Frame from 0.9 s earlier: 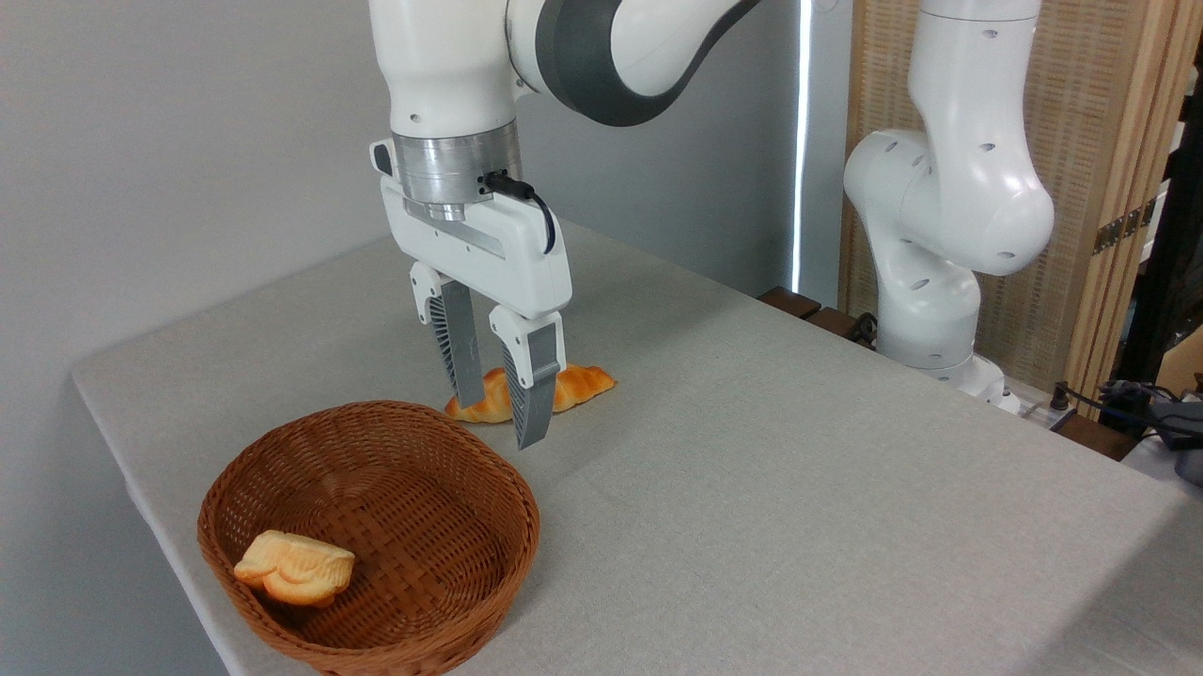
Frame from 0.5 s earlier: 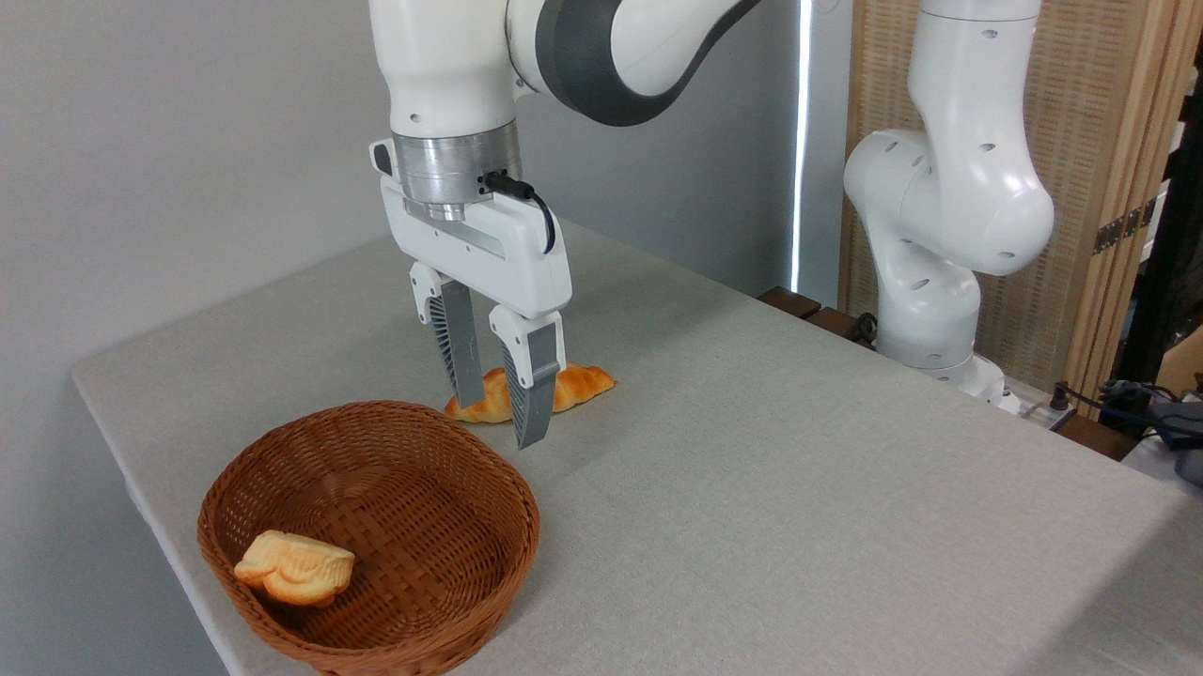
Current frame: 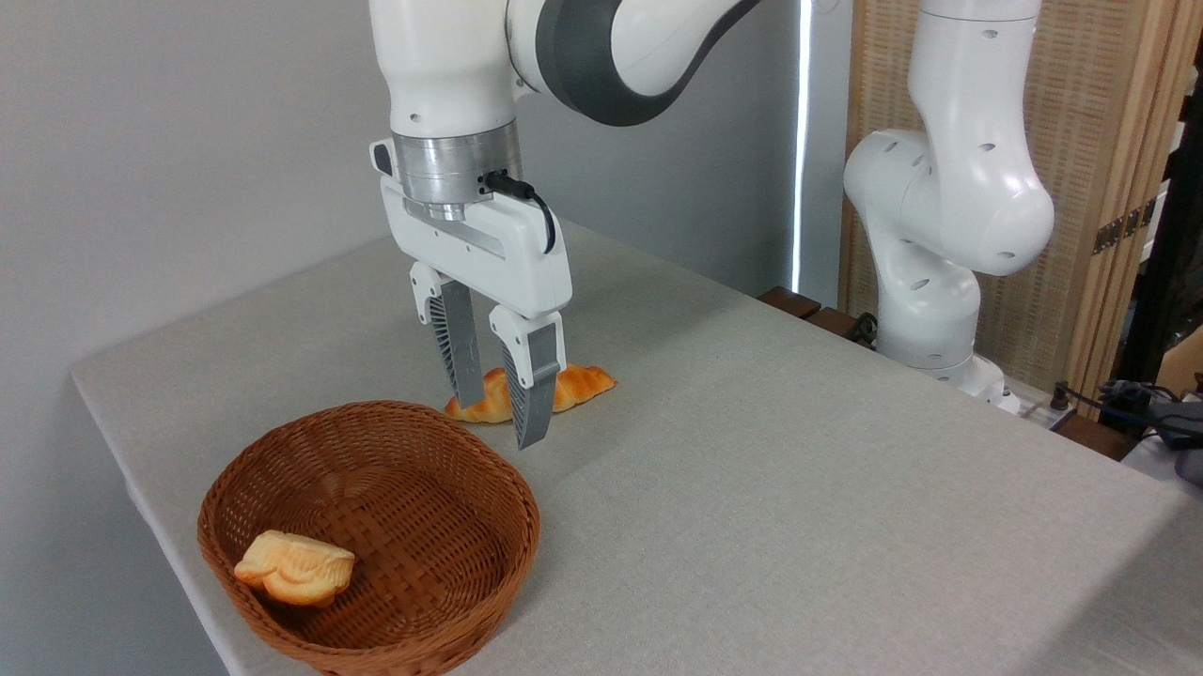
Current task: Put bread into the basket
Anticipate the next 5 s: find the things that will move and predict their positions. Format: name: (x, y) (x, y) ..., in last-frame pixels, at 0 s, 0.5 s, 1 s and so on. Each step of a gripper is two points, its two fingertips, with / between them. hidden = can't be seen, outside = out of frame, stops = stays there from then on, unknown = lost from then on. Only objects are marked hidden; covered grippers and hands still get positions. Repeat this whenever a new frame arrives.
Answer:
robot gripper: (470, 404)/(530, 443) (470, 404)/(530, 443) (470, 404)/(530, 443) (470, 404)/(530, 443) (466, 391)/(521, 430) (460, 370)/(505, 408) (508, 348)/(535, 389) (506, 359)/(519, 400) (496, 366)/(508, 408) (491, 371)/(503, 415) (493, 379)/(505, 419)

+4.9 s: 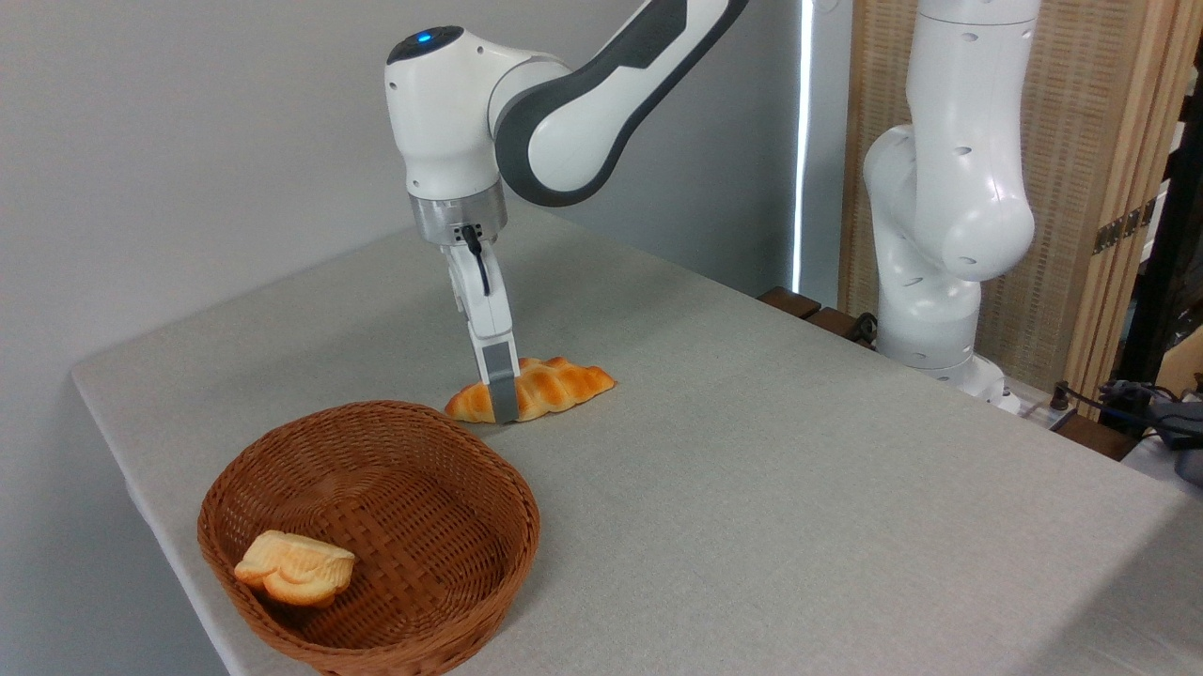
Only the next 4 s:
long golden croissant: (530, 391) (530, 391) (520, 380) (472, 340) (415, 377) (370, 425) (373, 453) (380, 495) (380, 496)
robot gripper: (493, 377)/(506, 421) (496, 384)/(503, 411) (486, 373)/(491, 396) (441, 332)/(448, 352) (381, 362)/(398, 392) (330, 402)/(357, 442) (326, 401)/(360, 448) stops

